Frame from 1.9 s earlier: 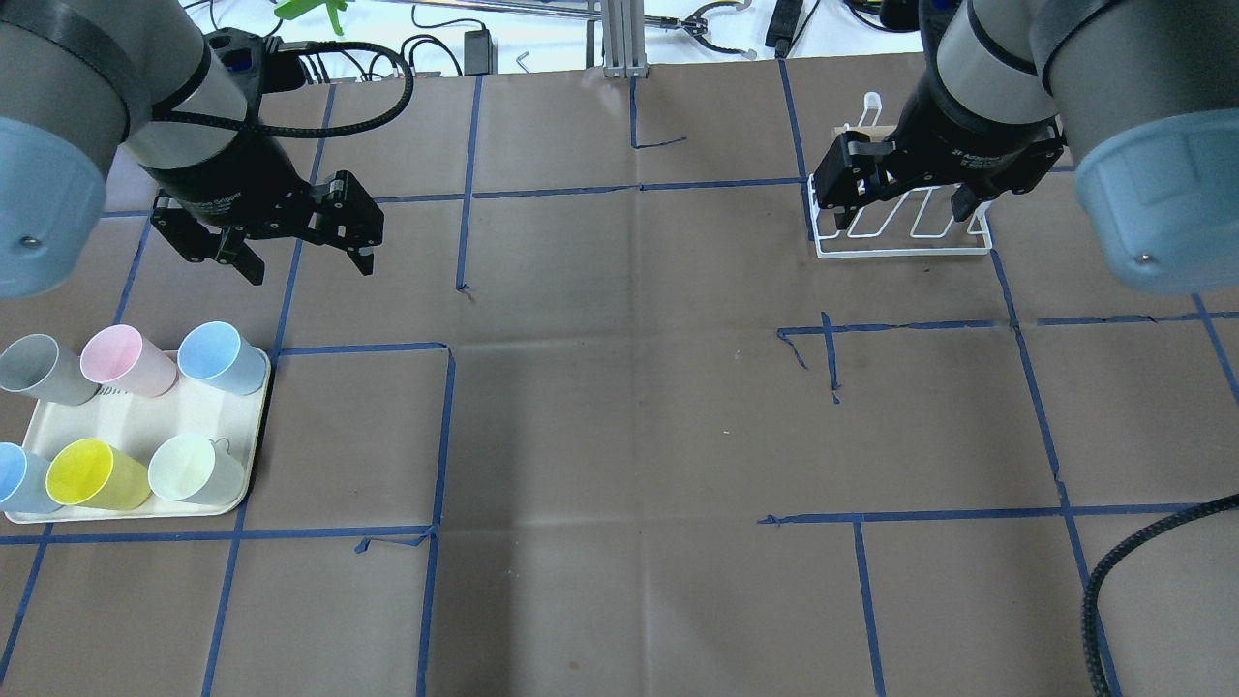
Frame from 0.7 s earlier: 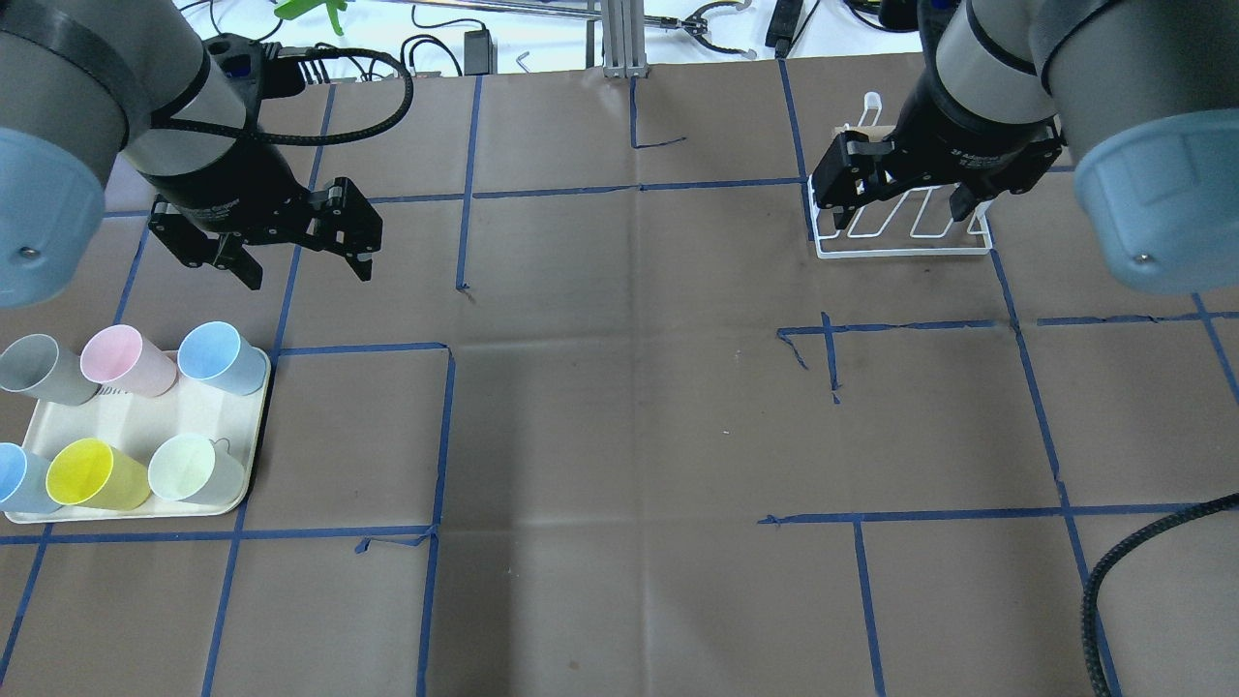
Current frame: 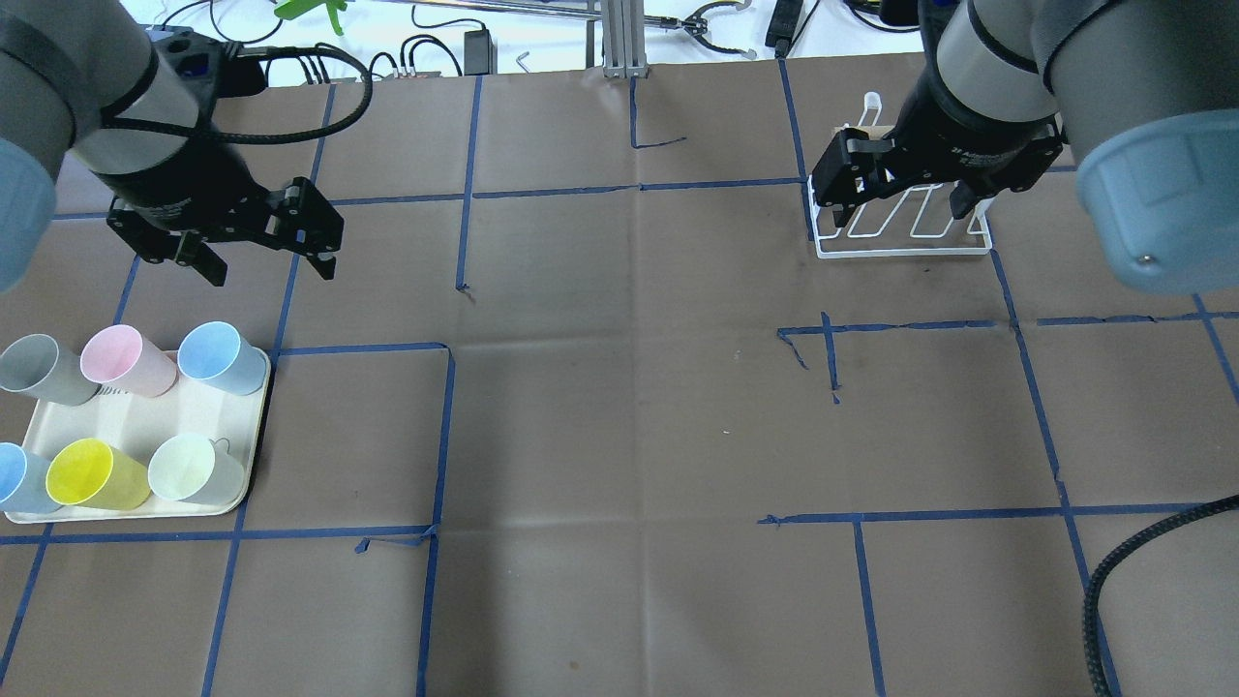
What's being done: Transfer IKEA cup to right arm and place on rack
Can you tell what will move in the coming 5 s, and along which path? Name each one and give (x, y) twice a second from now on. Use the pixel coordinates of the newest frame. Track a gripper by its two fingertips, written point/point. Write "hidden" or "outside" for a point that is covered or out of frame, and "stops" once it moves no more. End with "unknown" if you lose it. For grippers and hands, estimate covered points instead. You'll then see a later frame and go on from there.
light blue cup: (223, 358) (223, 358) (223, 358) (223, 358) (223, 358) (223, 358) (223, 360) (203, 362) (156, 323) (205, 224) (313, 162)
robot's left gripper: (208, 275)/(307, 269) (66, 282)/(163, 279) (90, 294)/(177, 292) (153, 326)/(230, 324) (189, 350)/(260, 349) (196, 356)/(265, 355) (204, 354)/(256, 354) (214, 352)/(215, 352) (169, 317)/(171, 317) (219, 209)/(221, 209) (357, 145)/(358, 145)
robot's right gripper: (834, 219)/(938, 214) (834, 217)/(939, 212) (834, 216)/(939, 210) (834, 215)/(939, 210) (833, 220)/(937, 214) (830, 213)/(933, 208) (816, 141)/(915, 150) (790, 94)/(879, 131) (767, 66)/(842, 120) (725, 63)/(780, 138) (695, 52)/(730, 139)

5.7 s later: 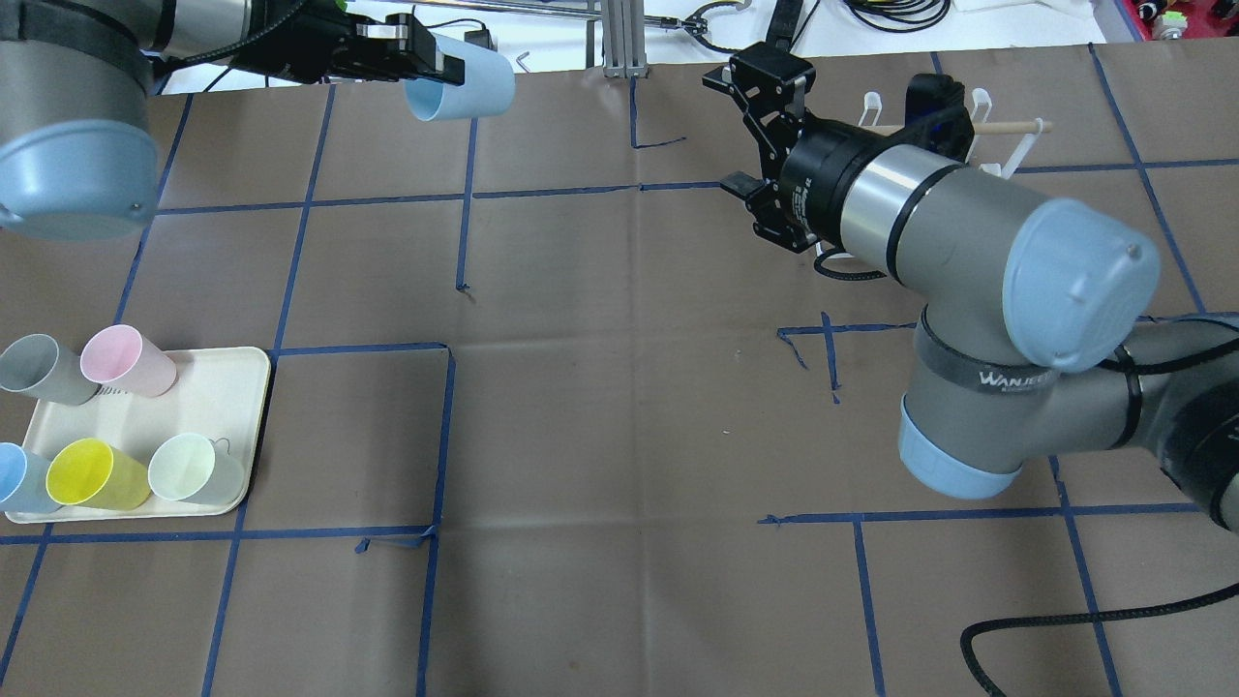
light blue cup: (461, 79) (542, 107) (605, 164) (614, 192) (614, 197) (613, 197) (612, 197) (612, 196) (609, 195) (608, 193) (616, 185)
robot's left gripper: (485, 65)/(487, 65) (542, 106)/(543, 106) (608, 183)/(609, 183) (615, 209)/(616, 209) (614, 216)/(615, 216) (613, 214)/(614, 215) (613, 214)/(614, 214) (613, 214)/(614, 214) (613, 213)/(614, 213) (596, 208)/(627, 213) (554, 204)/(612, 208)
robot's right gripper: (717, 108)/(722, 199) (709, 143)/(708, 233) (670, 164)/(671, 253) (666, 158)/(667, 248) (659, 145)/(661, 235) (648, 147)/(652, 235) (620, 148)/(628, 235) (615, 137)/(623, 223) (611, 147)/(619, 215) stops

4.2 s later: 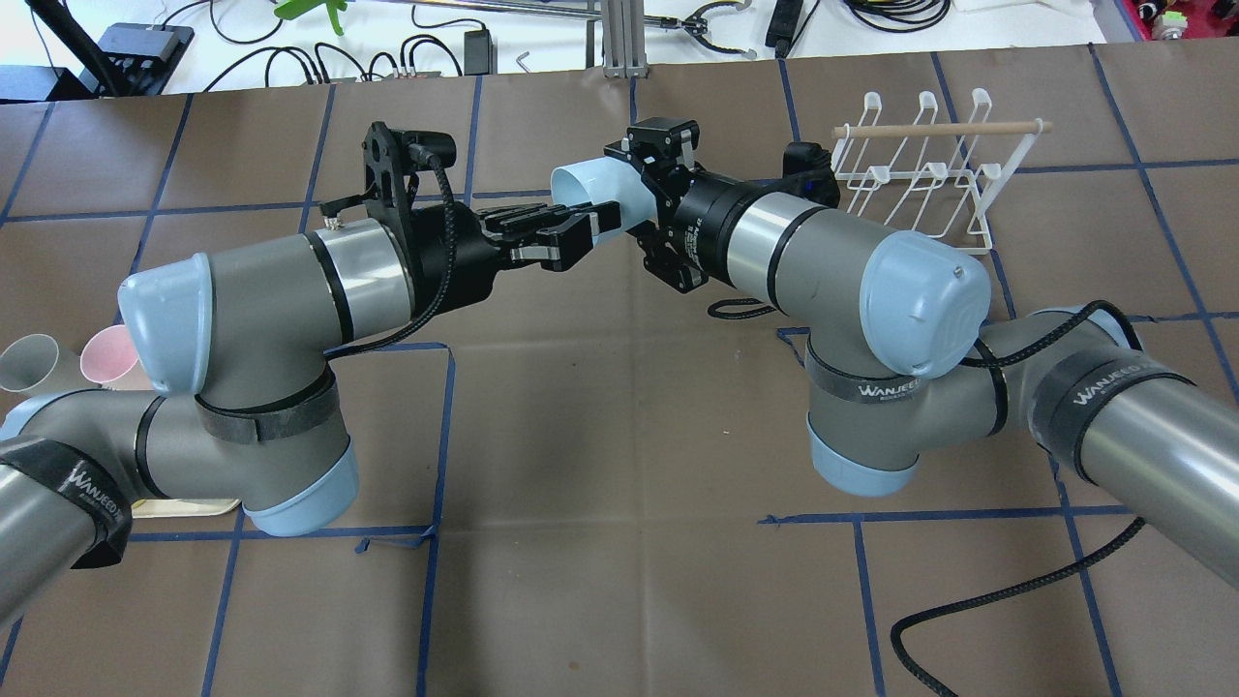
light blue cup: (608, 194) (608, 192) (626, 178) (707, 131) (782, 96) (848, 69) (902, 46) (895, 48) (883, 54) (872, 78) (871, 92)
robot's left gripper: (610, 211)/(617, 213) (581, 207)/(627, 213) (512, 191)/(567, 188) (406, 191)/(462, 161) (312, 217)/(386, 176) (276, 238)/(372, 214) (267, 240)/(367, 224) stops
robot's right gripper: (610, 149)/(617, 212) (610, 147)/(617, 210) (619, 136)/(626, 199) (696, 84)/(719, 134) (809, 22)/(850, 56) outside/(909, 16) outside/(944, 2) outside/(934, 7) (859, 15)/(909, 22) (851, 41)/(900, 49) (849, 58)/(897, 65)

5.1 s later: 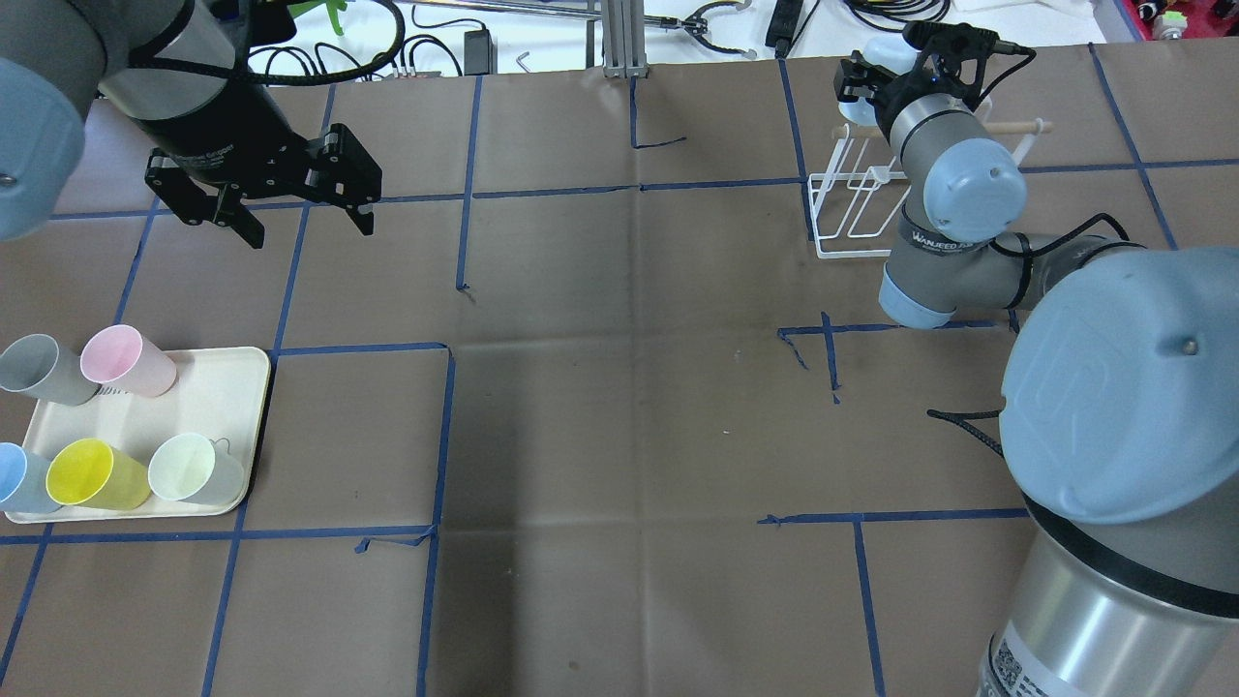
light blue cup: (871, 93) (864, 116) (861, 126) stops
pale greenish-white cup: (196, 470) (196, 470) (196, 470) (196, 470) (196, 470) (196, 470) (196, 470) (196, 470) (196, 470) (184, 470) (117, 395)
robot's left gripper: (264, 238)/(364, 226) (264, 238)/(364, 225) (264, 237)/(364, 225) (254, 246)/(354, 235) (126, 363)/(222, 356) (55, 449)/(147, 444) (119, 461)/(200, 456) (179, 465)/(251, 461) (174, 472)/(239, 470) (185, 465)/(211, 463) (155, 418)/(158, 418)
robot's right gripper: (850, 57)/(898, 64) (847, 45)/(916, 55) (843, 12)/(916, 23) outside outside (722, 2)/(773, 74) (687, 52)/(712, 136) (677, 47)/(694, 132) stops

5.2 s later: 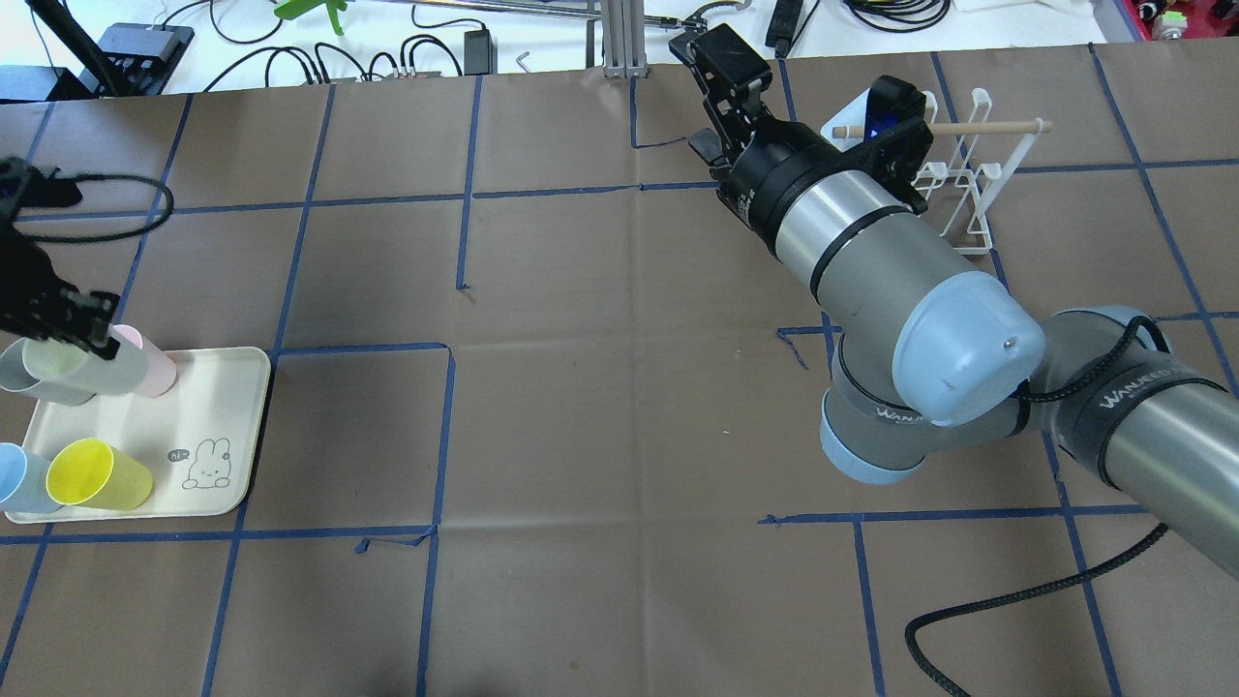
pale greenish-white cup: (83, 358) (91, 274) (305, 94) (435, 42) (510, 49) (570, 105) (588, 126) stops
robot's left gripper: (108, 352)/(110, 352) (124, 173)/(127, 174) (316, 77)/(317, 77) (436, 36)/(438, 36) (520, 62)/(522, 63) (584, 128)/(586, 129) (595, 149)/(597, 149) stops
robot's right gripper: (681, 44)/(694, 131) (682, 28)/(694, 117) (682, 29)/(694, 118) (682, 34)/(694, 122) (683, 52)/(696, 138) (670, 95)/(686, 178) (649, 152)/(669, 233) (614, 129)/(629, 219) (602, 104)/(617, 195) (597, 86)/(612, 176) (597, 77)/(612, 167)

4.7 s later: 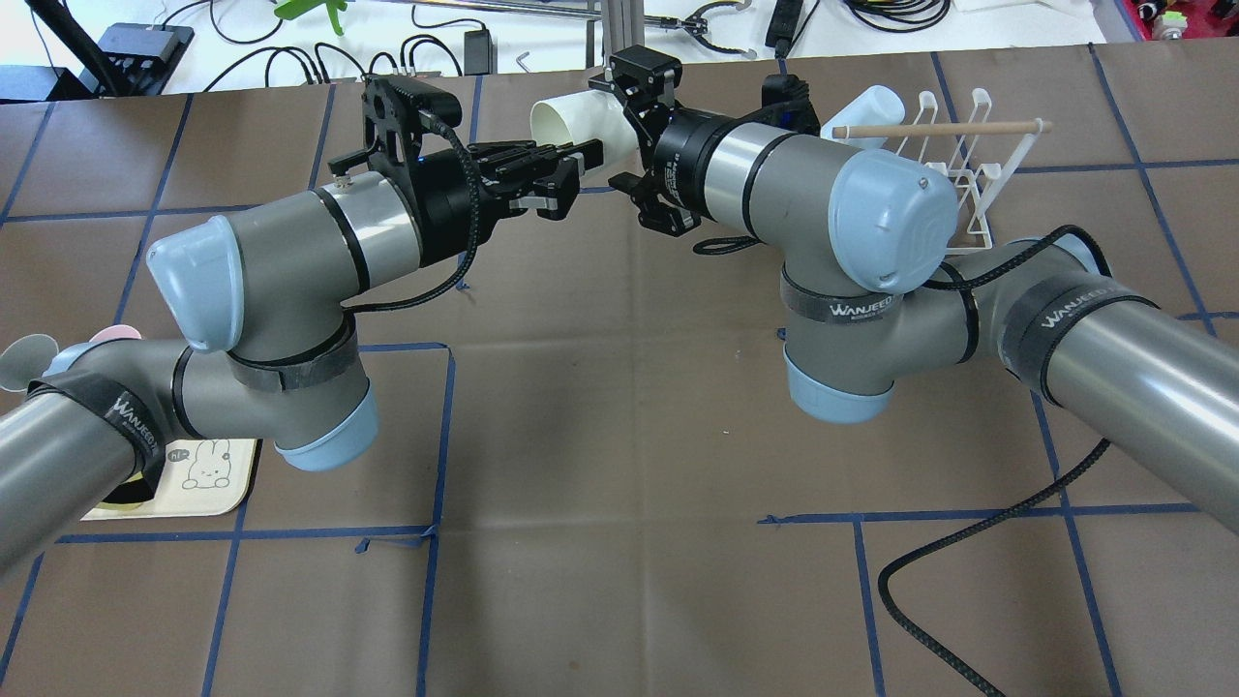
pale greenish-white cup: (589, 128) (589, 128) (586, 126) (584, 126) (582, 125) (582, 124) (628, 105) (727, 63) (828, 26) (933, 26) (985, 36)
robot's left gripper: (596, 149)/(598, 150) (595, 148)/(597, 149) (595, 147)/(596, 148) (594, 144)/(595, 145) (581, 137)/(600, 144) (518, 127)/(581, 144) (401, 134)/(463, 136) (315, 125)/(382, 100) (282, 208)/(366, 180) (241, 272)/(338, 250) (269, 264)/(364, 245)
robot's right gripper: (597, 83)/(611, 173) (597, 76)/(612, 165) (594, 78)/(608, 159) (590, 83)/(601, 148) (589, 82)/(600, 147) (589, 81)/(600, 146) (607, 57)/(619, 122) outside/(732, 53) outside/(859, 13) outside outside

